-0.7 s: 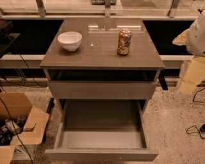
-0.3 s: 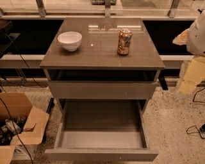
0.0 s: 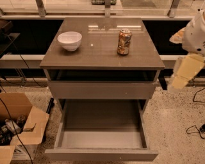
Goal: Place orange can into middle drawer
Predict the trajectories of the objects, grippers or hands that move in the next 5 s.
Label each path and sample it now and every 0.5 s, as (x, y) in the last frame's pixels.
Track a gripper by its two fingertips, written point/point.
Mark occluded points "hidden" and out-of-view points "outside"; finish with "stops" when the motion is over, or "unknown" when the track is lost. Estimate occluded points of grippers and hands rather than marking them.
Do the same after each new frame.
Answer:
orange can: (124, 42) (124, 42) (124, 42) (124, 42) (124, 42) (124, 42) (124, 42) (124, 42) (124, 42) (122, 45) (116, 54)
robot gripper: (172, 90)/(170, 82) (159, 75)/(158, 69) (151, 69)/(150, 63) (142, 65)/(142, 59) (125, 56)/(126, 49) (121, 51)/(122, 44) (118, 48)/(121, 41) (116, 45)/(119, 39) (117, 43)/(119, 38) (116, 45)/(117, 40) (110, 56)/(111, 49)

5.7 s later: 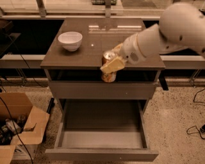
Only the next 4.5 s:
orange can: (109, 67) (103, 81) (101, 87) (101, 92) (102, 105) (103, 117) (105, 123) (107, 126) (109, 127) (110, 128)
robot gripper: (102, 69)/(104, 60) (97, 83)/(99, 75) (95, 89)/(97, 81) (95, 94)/(97, 86) (96, 106)/(98, 99) (97, 117)/(98, 110) (99, 123)/(101, 117) (102, 126)/(103, 120) (103, 126)/(105, 121) (104, 126)/(105, 121)

